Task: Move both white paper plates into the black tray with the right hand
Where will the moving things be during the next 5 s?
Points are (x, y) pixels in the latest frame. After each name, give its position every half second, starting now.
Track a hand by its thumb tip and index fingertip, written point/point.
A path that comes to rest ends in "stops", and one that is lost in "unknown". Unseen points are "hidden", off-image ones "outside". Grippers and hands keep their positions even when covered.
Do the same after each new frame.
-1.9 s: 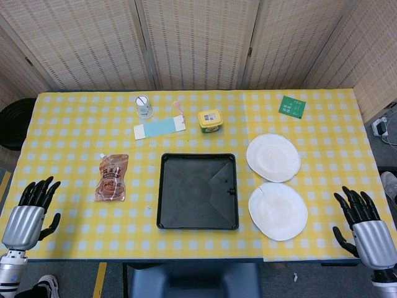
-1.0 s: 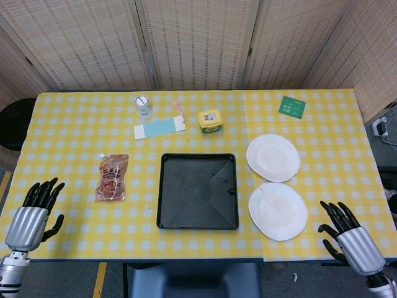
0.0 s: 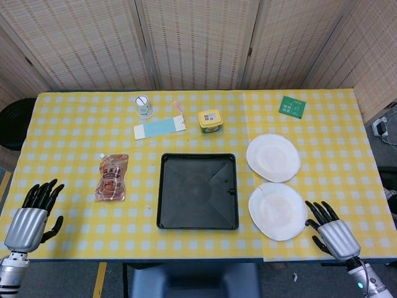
white paper plate with torn rim: (278, 211) (278, 211) (278, 211) (278, 211) (275, 206) (263, 194) (213, 192) (197, 188) (195, 189) (197, 191) (198, 192)
left robot hand: (61, 217)/(63, 185) (62, 217)/(64, 185) (63, 217)/(65, 186) (62, 217)/(64, 185) (61, 216)/(63, 185) (61, 216)/(62, 184) (59, 215)/(60, 183) (56, 214)/(57, 182) (56, 214)/(56, 181) (56, 214)/(57, 182) (58, 214)/(59, 182)
right robot hand: (313, 237)/(306, 225) (308, 235)/(302, 224) (302, 234)/(295, 223) (299, 233)/(295, 226) (298, 230)/(297, 225) (289, 221)/(287, 215) (238, 206)/(238, 206) (219, 198)/(220, 199) (215, 197)/(212, 195) (217, 200)/(199, 182) (224, 200)/(203, 178)

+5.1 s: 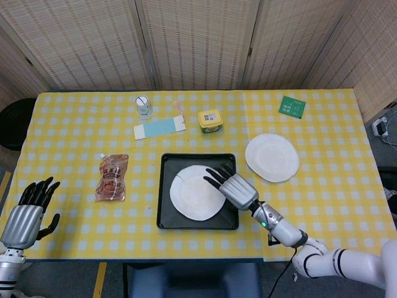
white paper plate: (272, 158) (272, 158) (272, 158) (272, 158) (272, 158) (272, 158) (272, 157) (272, 157) (271, 156) (236, 172) (206, 180)
left robot hand: (58, 214)/(60, 183) (59, 215)/(60, 183) (61, 215)/(62, 183) (61, 215)/(62, 183) (60, 215)/(62, 183) (60, 214)/(62, 183) (60, 215)/(62, 184) (59, 214)/(61, 184) (60, 214)/(62, 184) (57, 213)/(59, 183) (49, 212)/(49, 181)
right robot hand: (226, 201)/(204, 178) (253, 196)/(239, 164) (279, 199)/(274, 179) (279, 191)/(277, 177) (275, 185)/(275, 175) (274, 183)/(274, 175) (276, 182)/(276, 177) (277, 179)/(278, 175) (282, 180)/(283, 176) (253, 195)/(253, 190) (225, 200)/(224, 195)

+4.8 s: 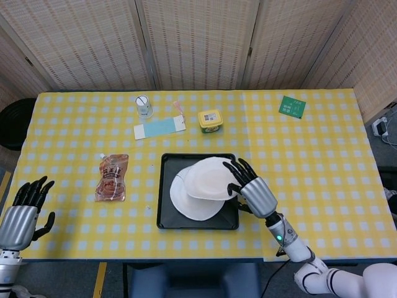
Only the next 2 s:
white paper plate: (213, 179) (197, 181) (194, 181) (195, 186) (196, 188)
left robot hand: (53, 212)/(53, 181) (44, 212)/(43, 180) (40, 212)/(38, 180) (42, 212)/(40, 180) (45, 213)/(43, 181)
right robot hand: (231, 201)/(230, 194) (215, 199)/(214, 195) (210, 198)/(206, 192) (213, 209)/(196, 183) (231, 215)/(212, 181)

